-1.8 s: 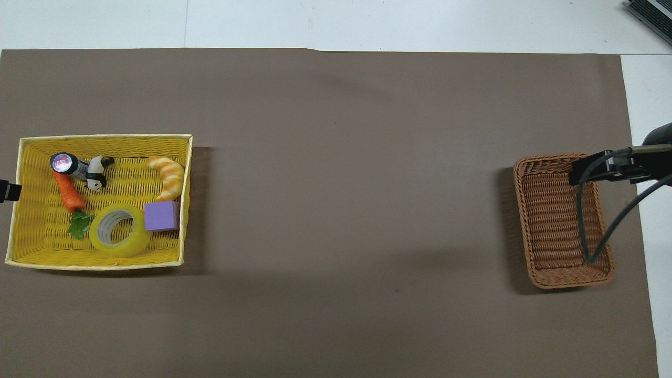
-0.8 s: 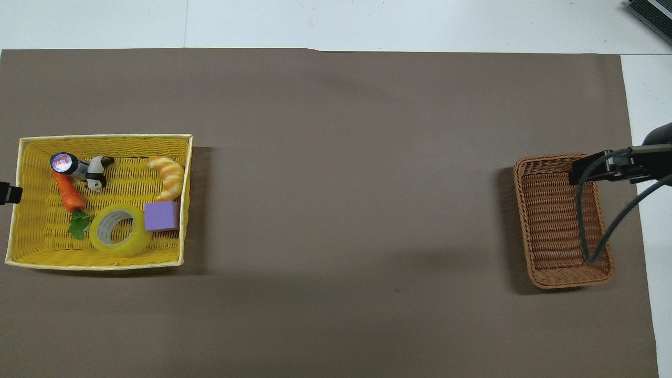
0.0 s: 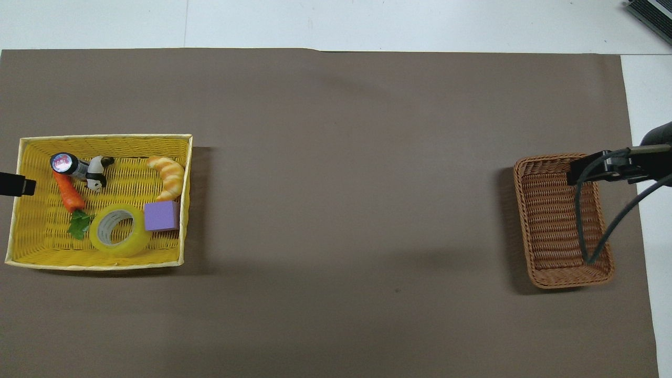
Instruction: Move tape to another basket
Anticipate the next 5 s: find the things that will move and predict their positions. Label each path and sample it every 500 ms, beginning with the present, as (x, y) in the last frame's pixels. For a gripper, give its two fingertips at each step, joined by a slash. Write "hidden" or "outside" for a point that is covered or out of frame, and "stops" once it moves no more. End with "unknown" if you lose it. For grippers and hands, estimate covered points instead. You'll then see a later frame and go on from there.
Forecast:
yellow tape roll: (120, 230) (120, 230) (120, 230) (120, 230) (120, 230) (111, 220) (153, 215) (228, 208) (283, 205) (311, 202) (328, 198)
robot's left gripper: (27, 187)/outside (61, 192)/(10, 188) (91, 214)/(48, 211) (113, 222)/(74, 220) (105, 226)/(90, 225) (90, 216)/(81, 215) (130, 209)/(121, 208) (208, 205)/(200, 205) (264, 204)/(255, 206) (300, 209)/(292, 211) (308, 200)/(300, 203)
robot's right gripper: (627, 177)/(571, 178) (625, 178)/(570, 178) (628, 178)/(573, 178) (617, 180)/(566, 177) (560, 184)/(521, 176) (503, 186)/(470, 176) (451, 191)/(422, 182) (407, 192)/(381, 178) (388, 196)/(360, 183) (365, 201)/(336, 185) (357, 203)/(330, 187)

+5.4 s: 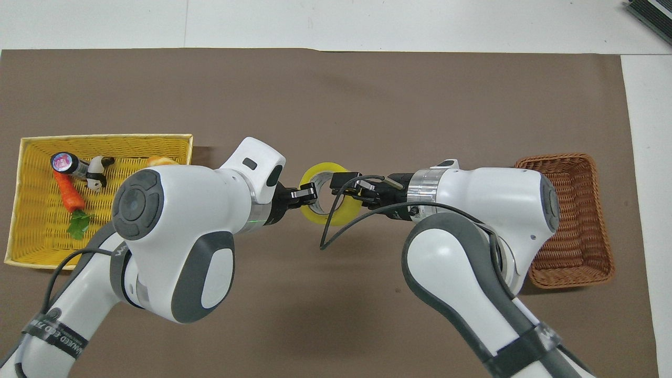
yellow tape roll: (330, 194) (330, 192) (331, 189) (339, 191) (360, 189) (402, 180) (473, 174) (534, 179) (573, 200) (578, 222) (577, 229)
robot's left gripper: (311, 196)/(302, 199) (312, 195)/(303, 198) (320, 183)/(282, 196) (282, 166)/(242, 180) (204, 165)/(161, 170) (103, 151)/(55, 145) (14, 148)/outside outside outside (15, 183)/outside (12, 183)/outside
robot's right gripper: (348, 198)/(332, 189) (345, 197)/(332, 190) (339, 194)/(339, 194) (345, 197)/(345, 197) (365, 198)/(365, 198) (407, 186)/(407, 186) (479, 176)/(479, 176) (548, 185)/(548, 185) (581, 202)/(581, 202) (589, 228)/(589, 228) (582, 233)/(582, 233)

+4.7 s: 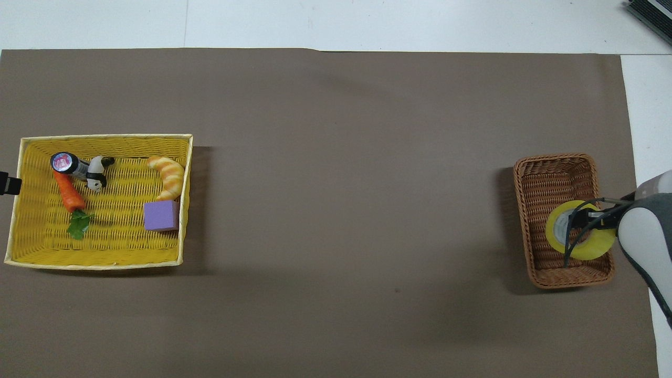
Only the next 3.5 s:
yellow tape roll: (581, 230) (574, 228) (568, 224) stops
robot's right gripper: (587, 233)/(587, 233) (585, 236)/(574, 234) (608, 225)/(566, 220) (617, 201)/(572, 197) (613, 168)/(564, 168) (635, 183)/(578, 187) (651, 194)/(592, 199) (642, 194)/(585, 198)

